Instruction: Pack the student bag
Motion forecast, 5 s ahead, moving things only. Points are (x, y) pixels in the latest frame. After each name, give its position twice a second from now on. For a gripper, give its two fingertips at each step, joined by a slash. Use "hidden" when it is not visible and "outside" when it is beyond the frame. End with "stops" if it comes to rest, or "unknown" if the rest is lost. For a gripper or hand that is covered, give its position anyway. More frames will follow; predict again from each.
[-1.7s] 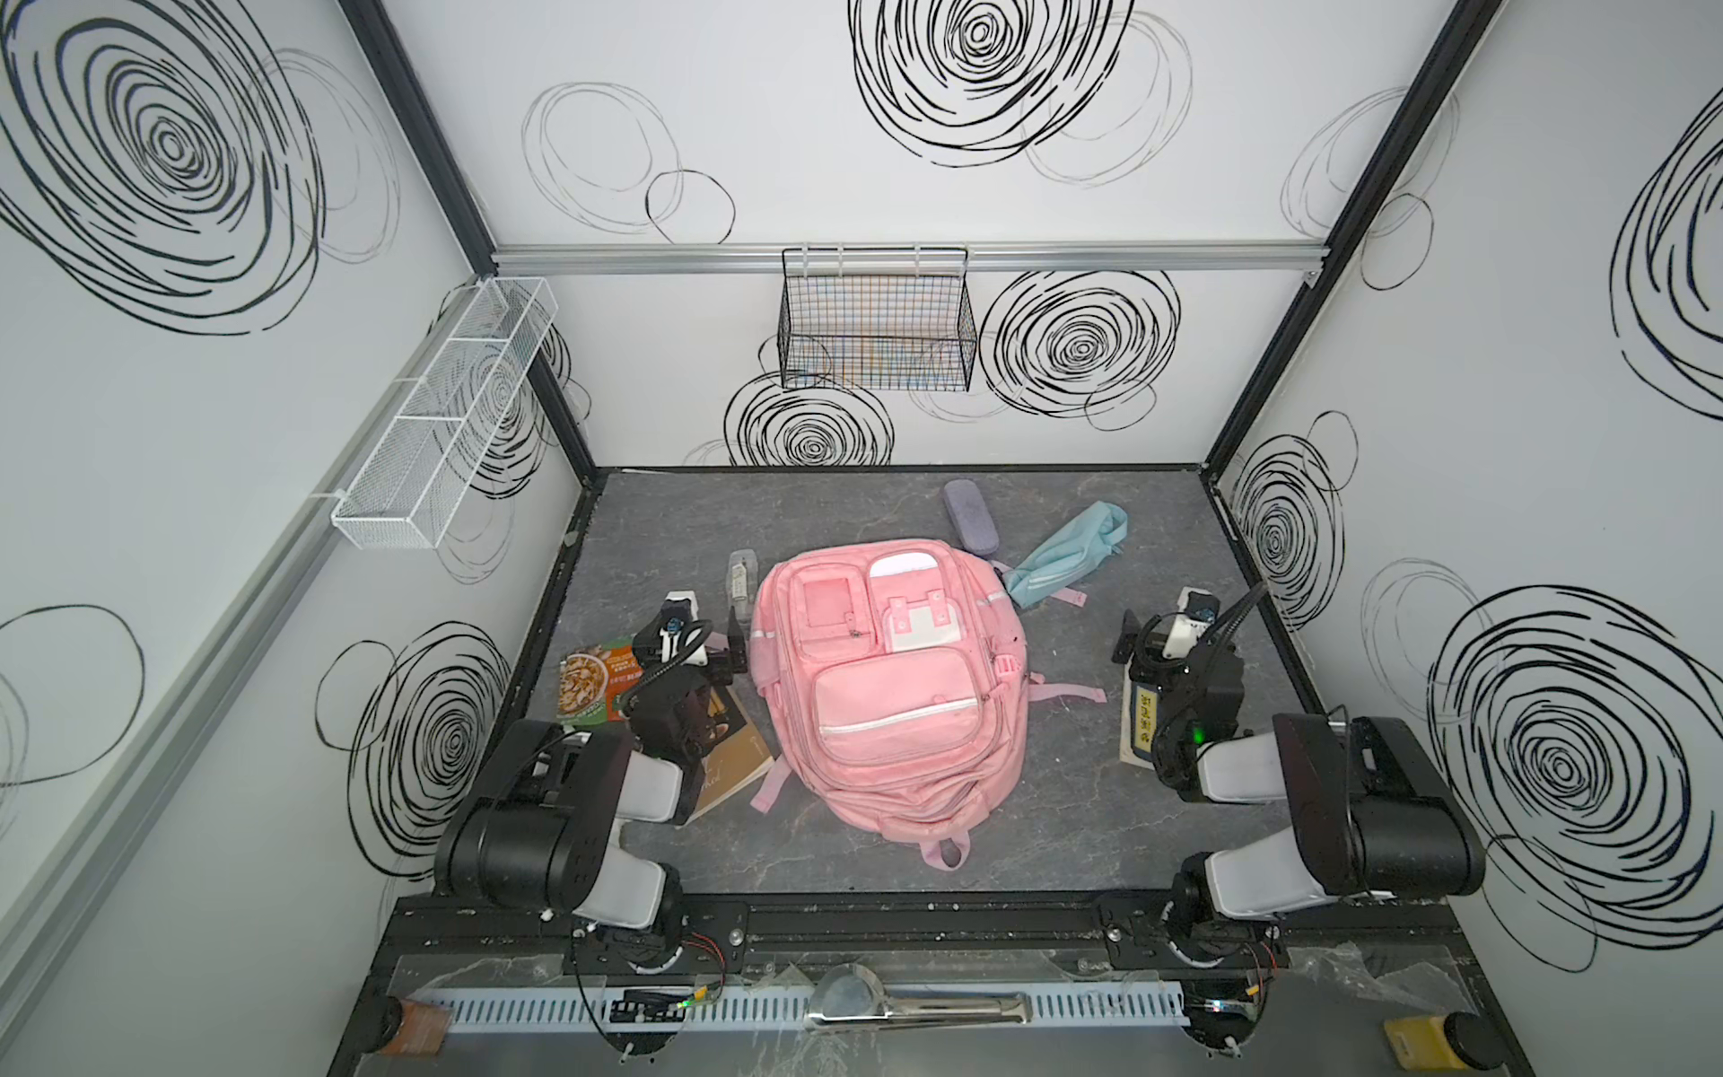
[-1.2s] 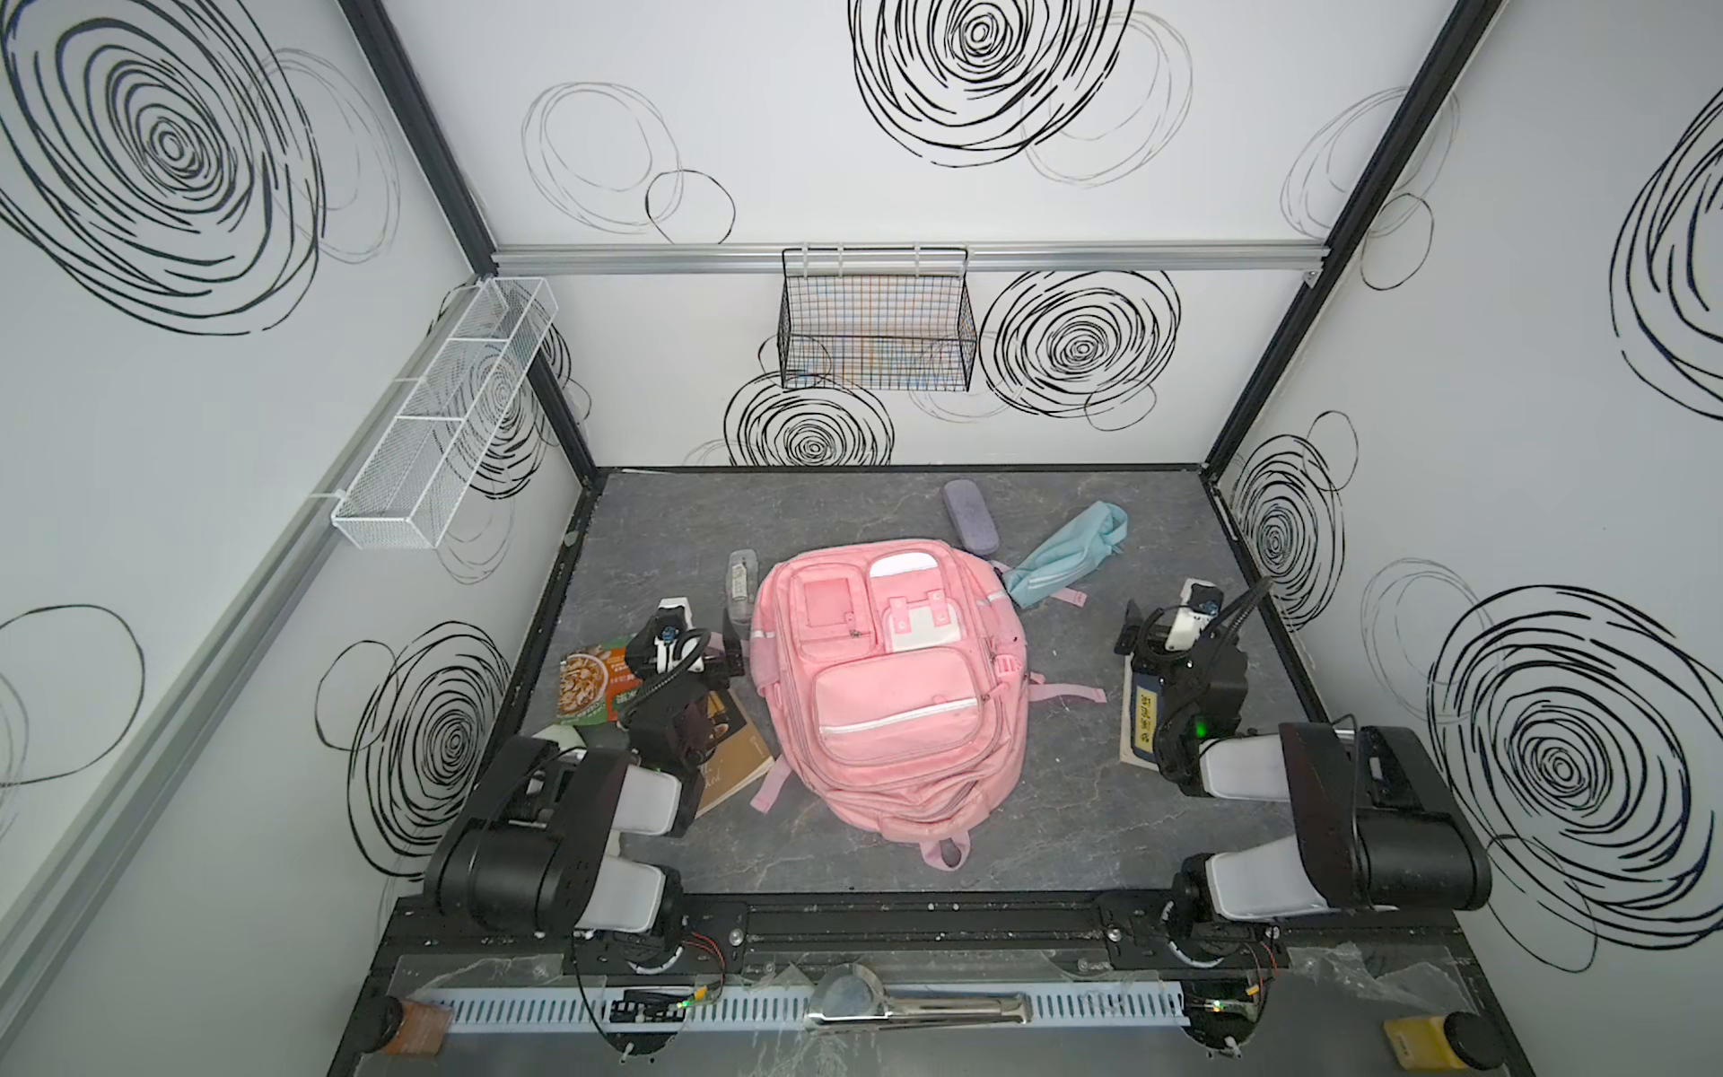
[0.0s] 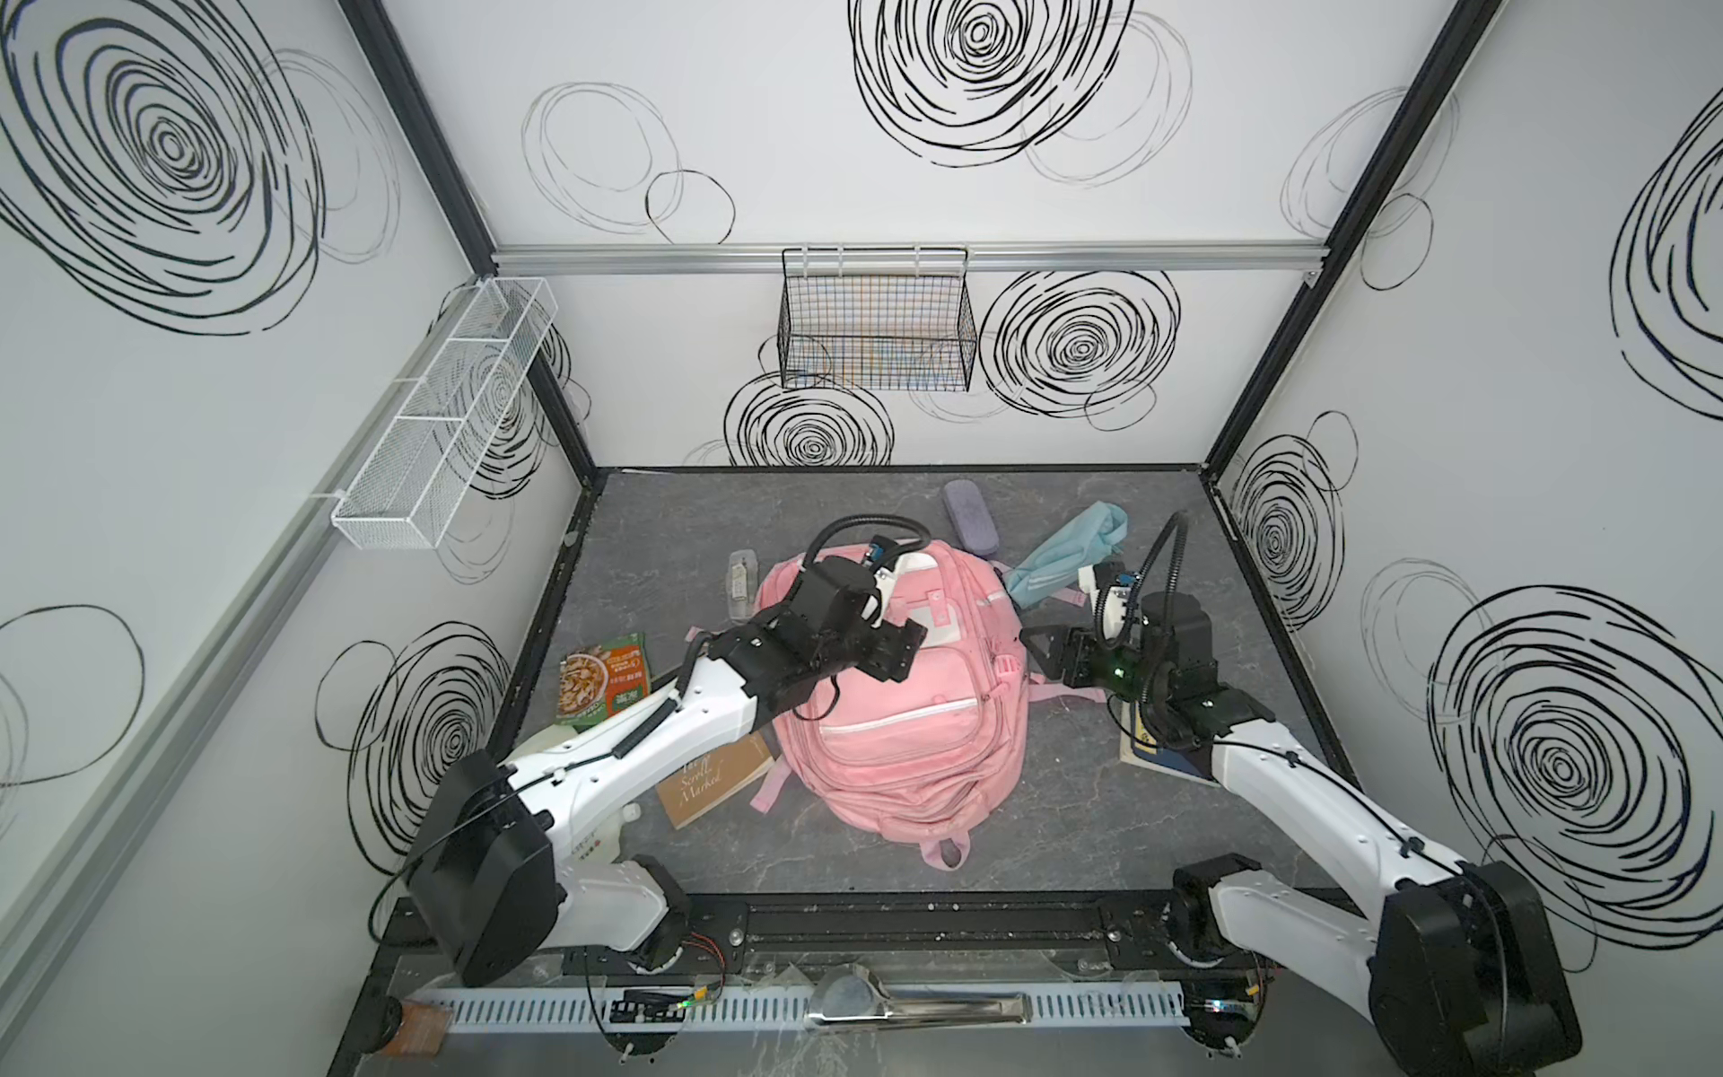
robot's left gripper: (873, 609)/(923, 631) (938, 665)/(978, 704) (964, 690)/(990, 722) (966, 695)/(974, 704) (947, 642)/(954, 648) (935, 653)/(940, 658) stops
robot's right gripper: (1021, 631)/(1045, 630) (1034, 652)/(1055, 655) (1056, 645)/(1078, 650) (1059, 629)/(1081, 633) (1036, 602)/(1061, 594) (1014, 664)/(1035, 639) (1000, 681)/(1016, 657) (1013, 662)/(1029, 639) (1011, 684)/(1021, 653) (1005, 701)/(1007, 679) (1009, 682)/(1009, 681)

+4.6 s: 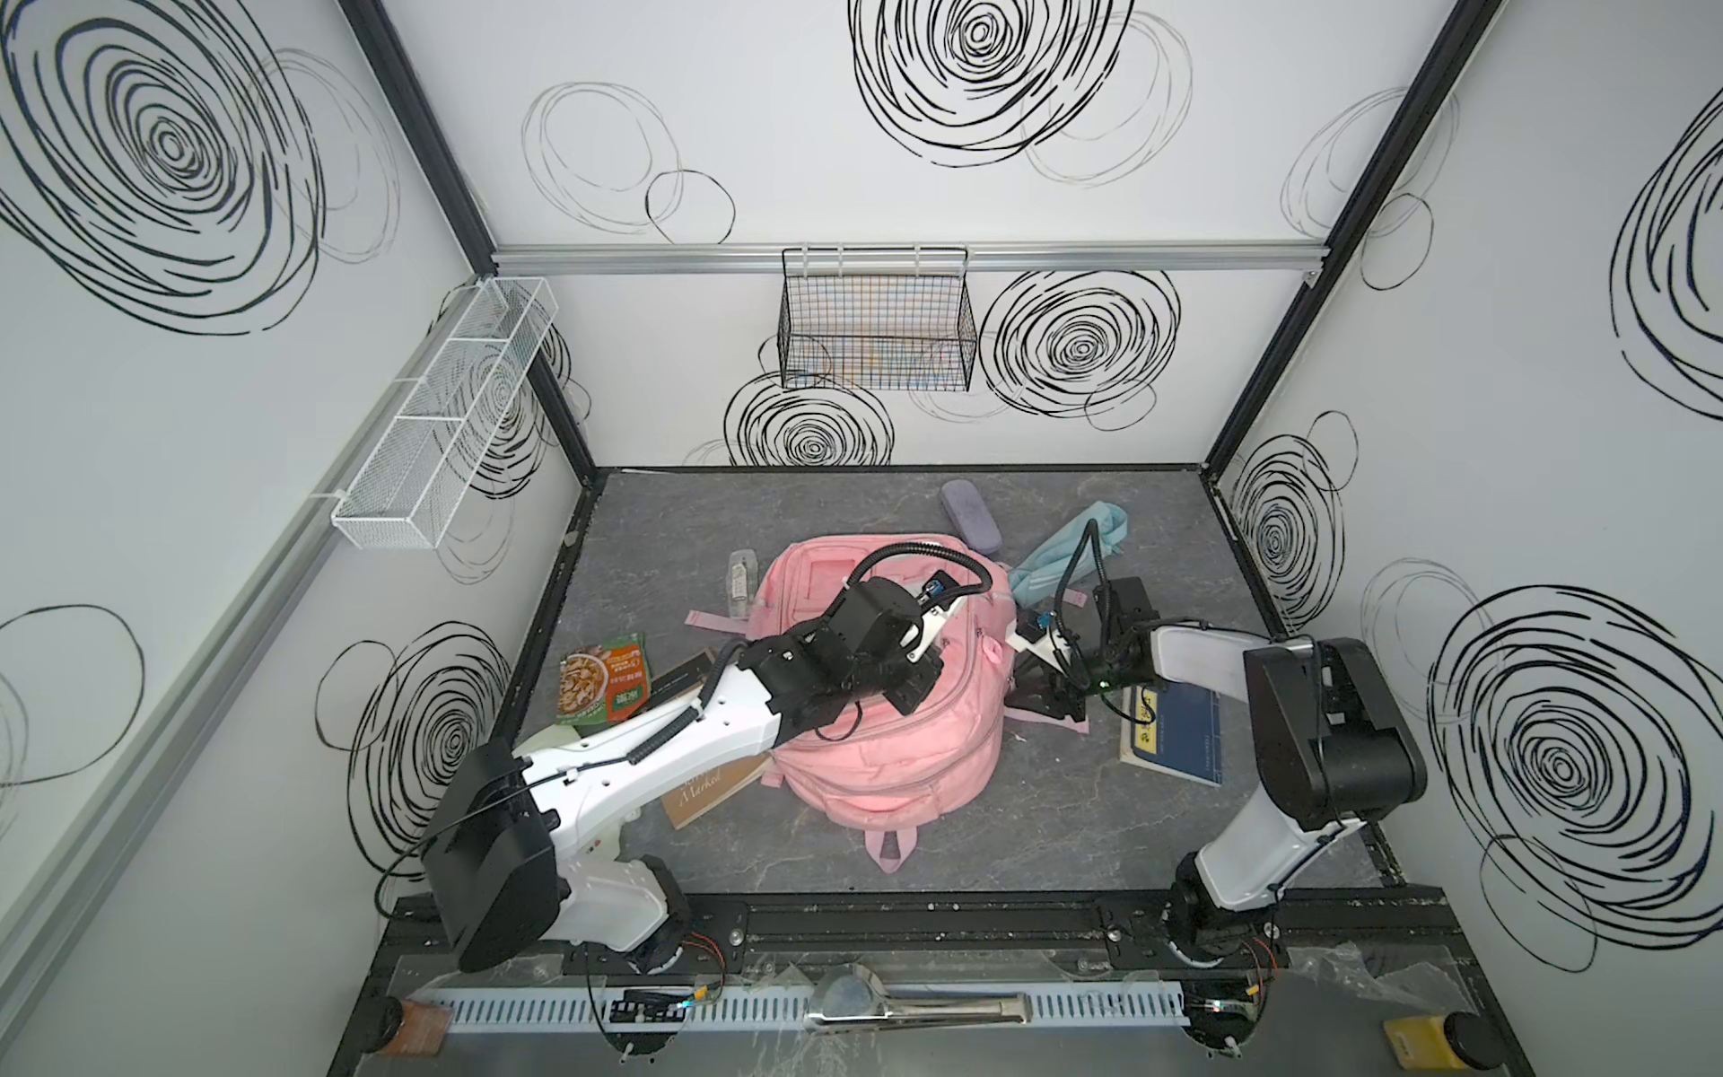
pink backpack: (883, 679) (886, 673) (899, 660) (915, 641) (909, 643) (903, 644) (896, 646) (901, 638) (906, 629) stops
robot's left gripper: (933, 646)/(938, 651) (934, 641)/(939, 645) (933, 627)/(939, 630) (921, 596)/(926, 599) (931, 621)/(969, 658) (936, 646)/(957, 667) (957, 660)/(964, 668) (954, 653)/(970, 668) (959, 657)/(960, 658) (939, 607)/(941, 608) (928, 613)/(930, 613)
robot's right gripper: (1005, 699)/(1006, 682) (1011, 679)/(1011, 678) (1019, 656)/(1020, 655) (1015, 649)/(1016, 649) (1000, 658)/(1001, 658) (998, 672)/(998, 672) (993, 672)/(994, 672) (997, 669)/(998, 668) (1003, 667)/(1003, 667) (1002, 644)/(1003, 643) (972, 673)/(973, 673)

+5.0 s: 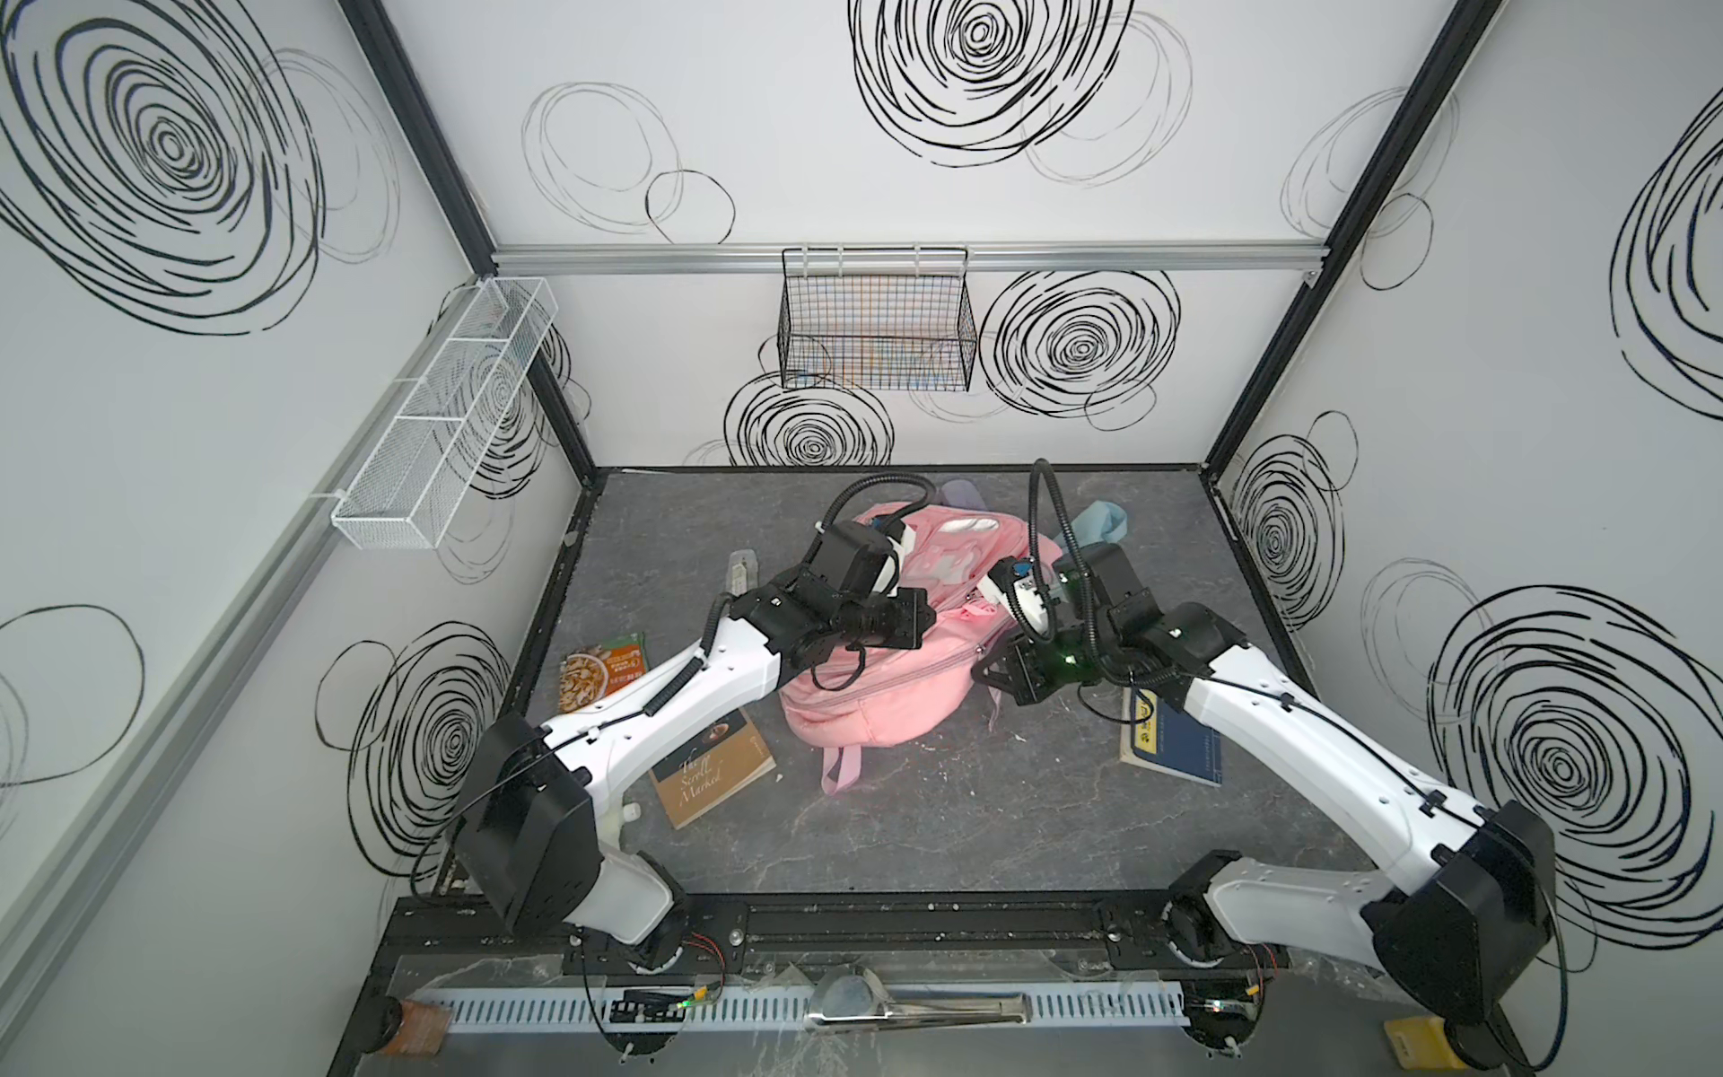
robot's left gripper: (928, 613)/(930, 613) (920, 618)/(921, 618) (864, 590)/(888, 590) (892, 745)/(911, 752) (909, 767)/(929, 775) (934, 750)/(962, 763) (936, 744)/(962, 761) (939, 748)/(949, 755) (936, 746)/(949, 755) (927, 758)/(938, 767) (927, 760)/(928, 761)
robot's right gripper: (972, 673)/(973, 673) (915, 710)/(916, 710) (910, 744)/(911, 743) (927, 754)/(939, 751) (944, 763)/(956, 762) (992, 704)/(1004, 706) (1003, 712)/(1015, 715) stops

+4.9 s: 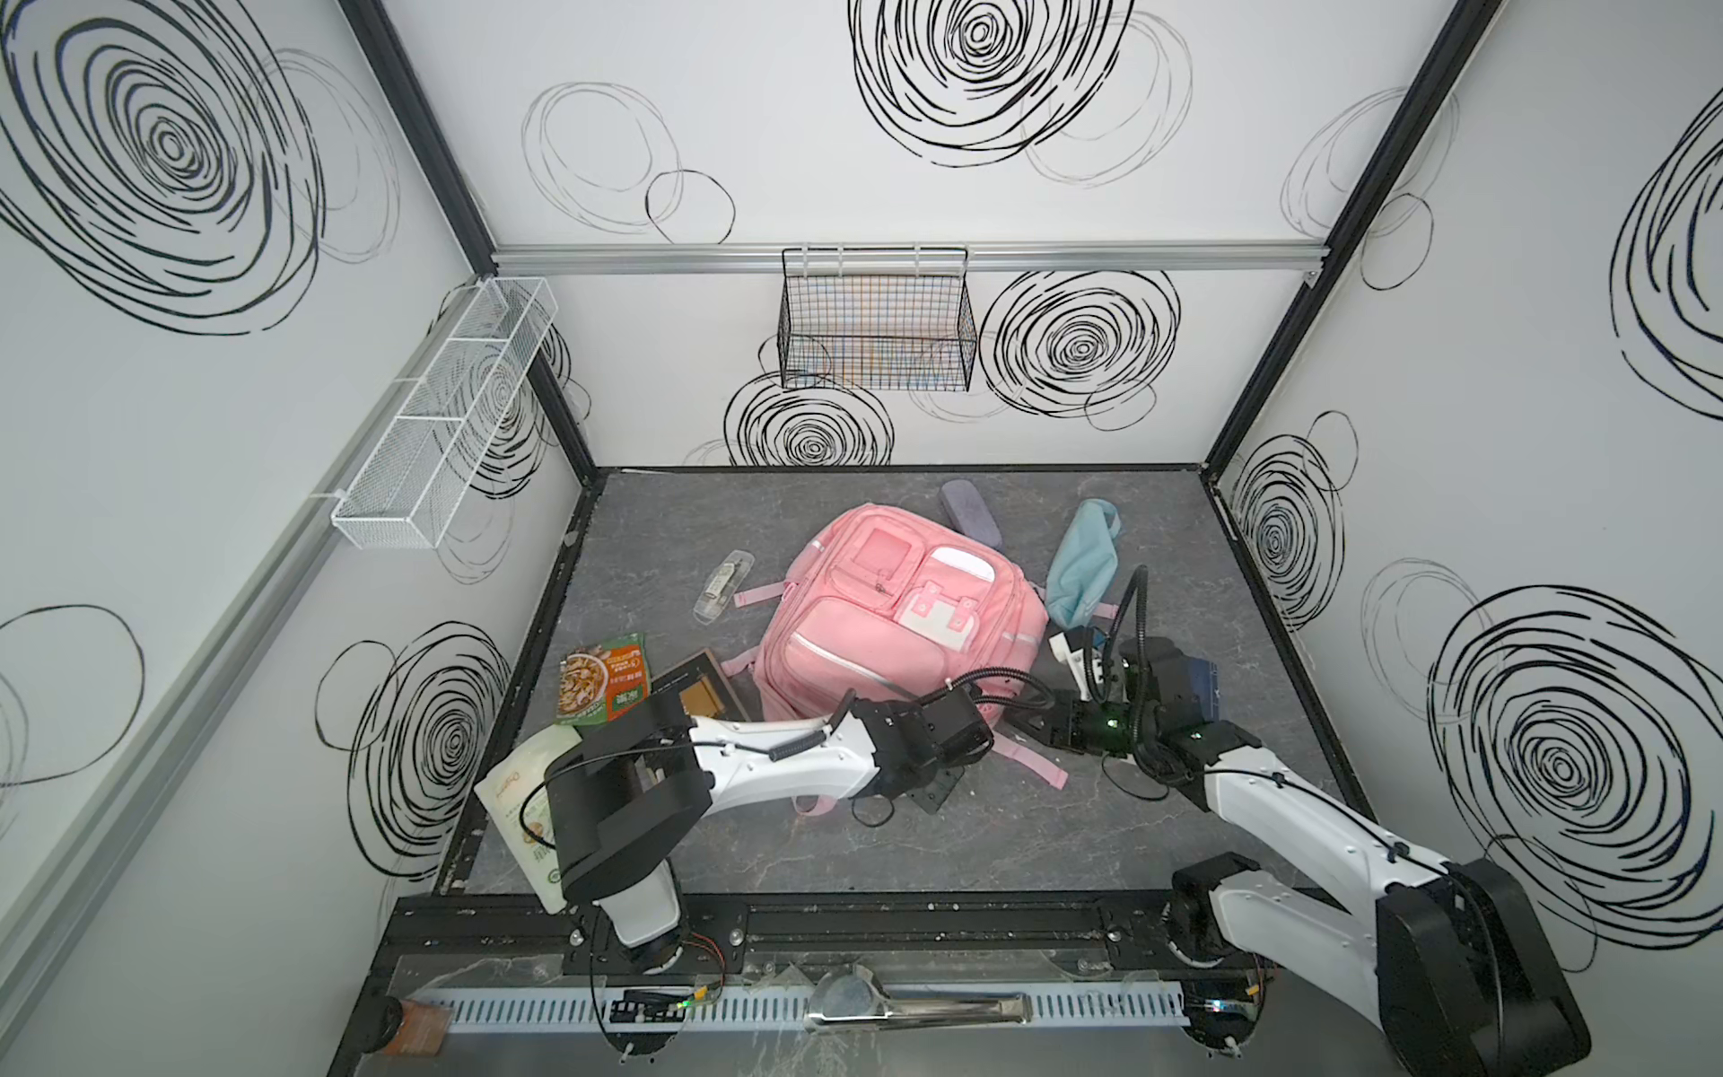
robot's left gripper: (928, 761)/(932, 764) (925, 729)/(926, 730) (928, 719)/(930, 719) (925, 725)/(927, 725) (928, 719)/(930, 719) (919, 714)/(921, 714) (853, 702)/(855, 702) stops
robot's right gripper: (1004, 714)/(1014, 717) (990, 720)/(1003, 723) (973, 688)/(991, 700) (961, 691)/(978, 708) (952, 697)/(968, 716) (958, 699)/(958, 699) (987, 678)/(993, 685) (965, 669)/(985, 662) (901, 727)/(911, 674) (888, 748)/(888, 711) (886, 732)/(888, 711)

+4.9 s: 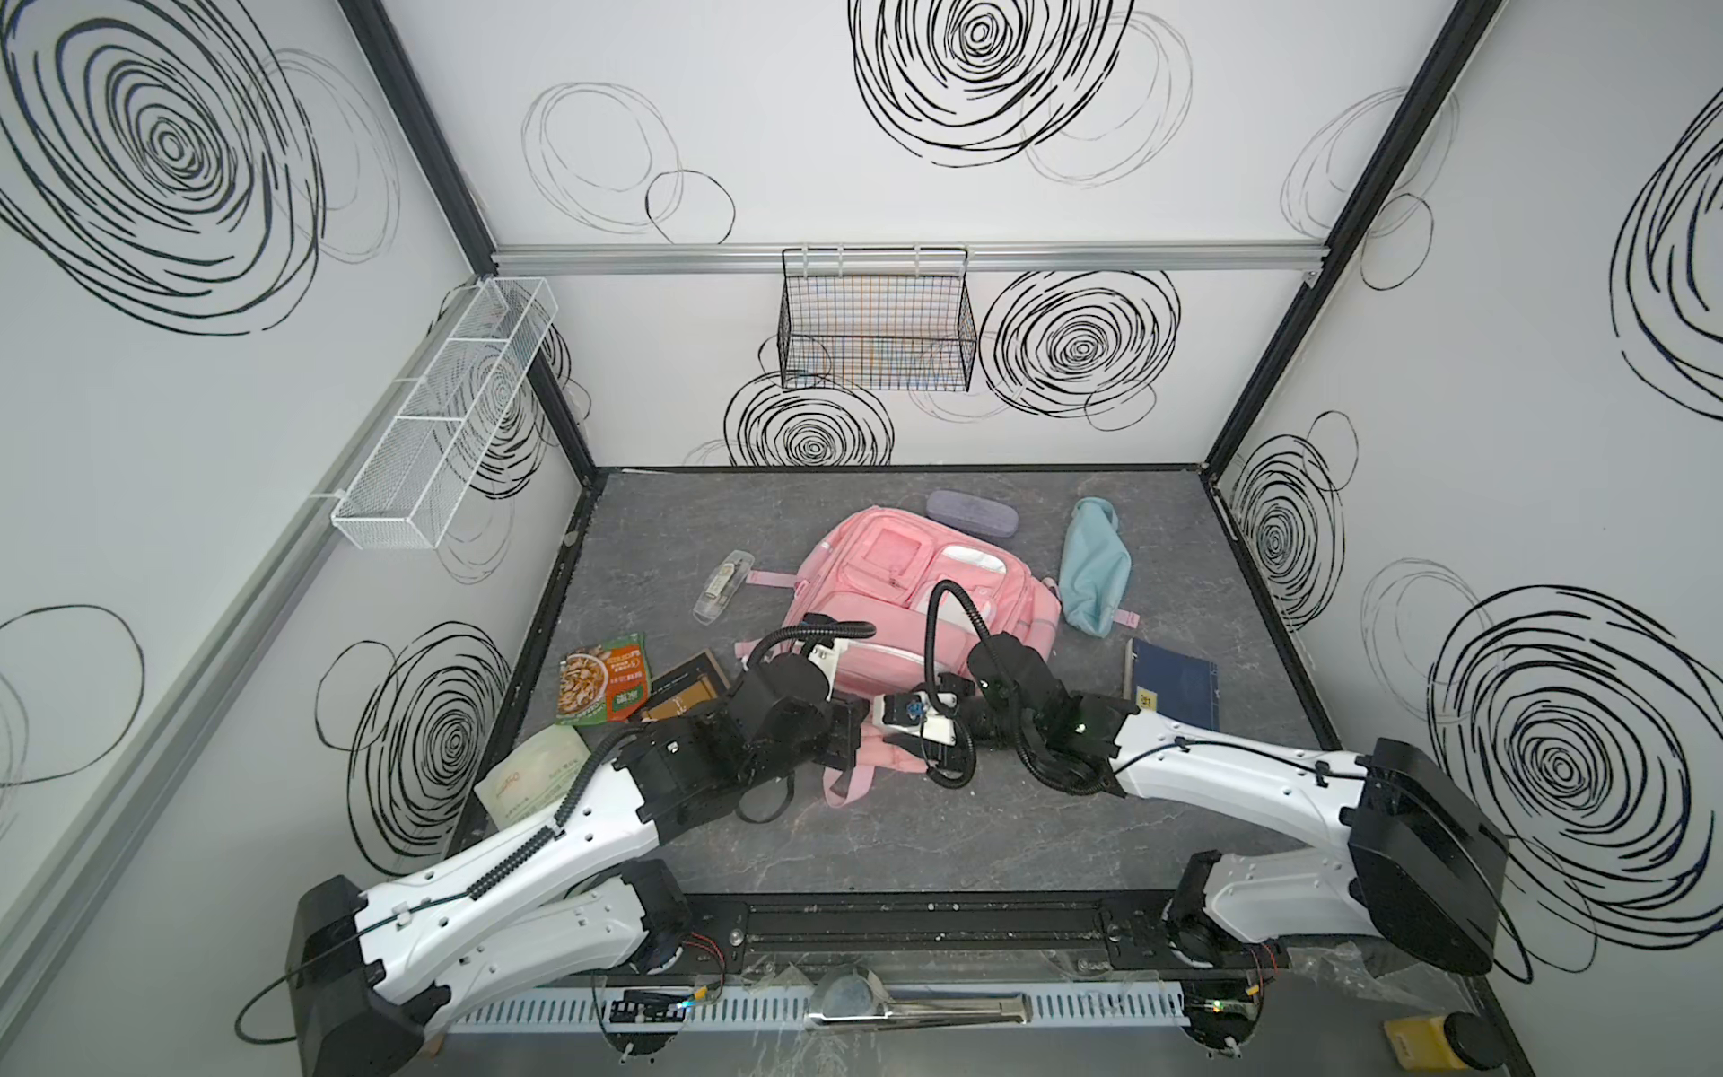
robot's left gripper: (866, 705)/(868, 705) (852, 690)/(853, 691) (765, 650)/(767, 650) (774, 632)/(774, 632) (756, 672)/(765, 670) (745, 672)/(776, 668) (747, 673)/(778, 670) (768, 674)/(797, 671) (816, 678)/(835, 675) stops
robot's right gripper: (886, 736)/(888, 707) (890, 707)/(890, 707) (933, 699)/(933, 699) (911, 707)/(922, 667) (851, 799)/(850, 746) (838, 765)/(839, 750) (845, 767)/(849, 749) (862, 718)/(862, 718) (881, 707)/(882, 707) stops

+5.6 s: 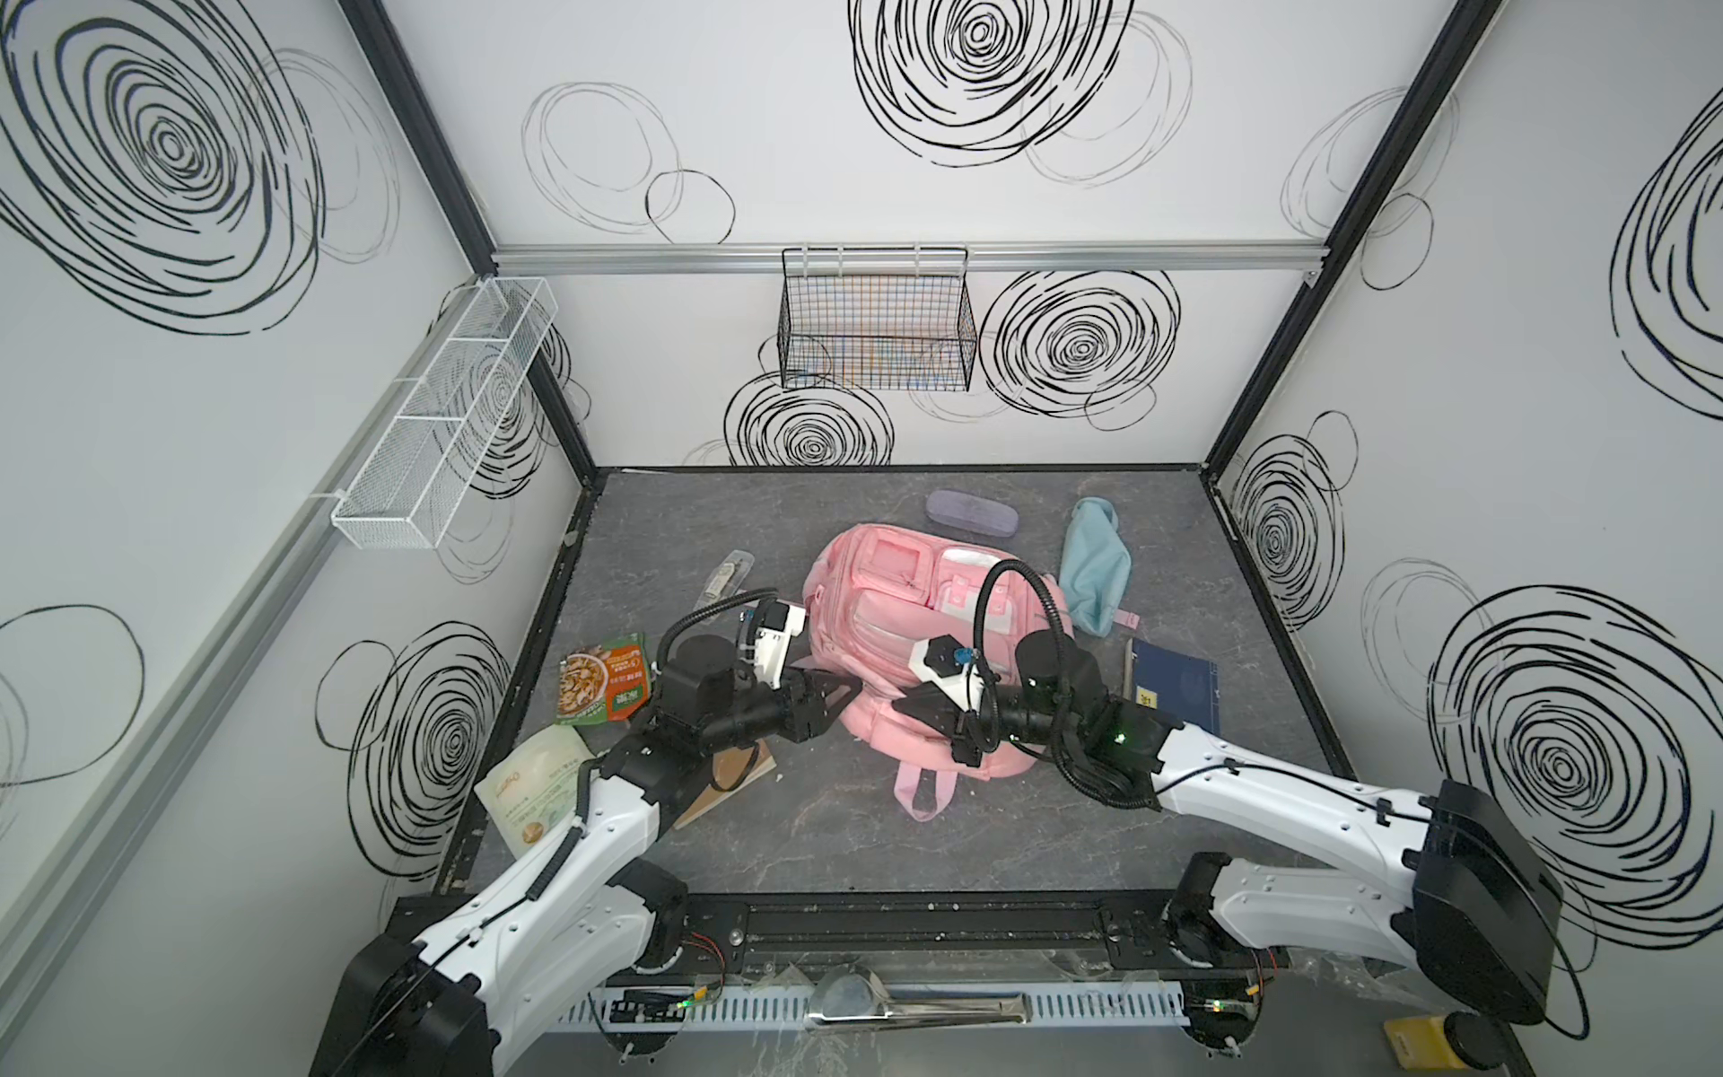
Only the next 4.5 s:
pink backpack: (934, 652) (934, 652) (935, 650) (937, 649) (934, 652) (930, 656) (907, 659) stops
robot's left gripper: (841, 680)/(861, 686) (841, 678)/(864, 685) (850, 676)/(868, 683) (856, 674)/(865, 678) (862, 673)/(863, 673) (804, 652)/(806, 652) (756, 639)/(757, 638) (727, 634)/(750, 622) (749, 615)/(776, 608) (920, 622)/(952, 632)
robot's right gripper: (892, 704)/(892, 704) (893, 706)/(893, 705) (894, 704)/(894, 704) (898, 695)/(898, 695) (900, 689)/(901, 689) (904, 690)/(904, 690) (897, 721)/(897, 721) (895, 746)/(897, 731) (934, 690)/(954, 660) (1224, 618)/(1265, 655)

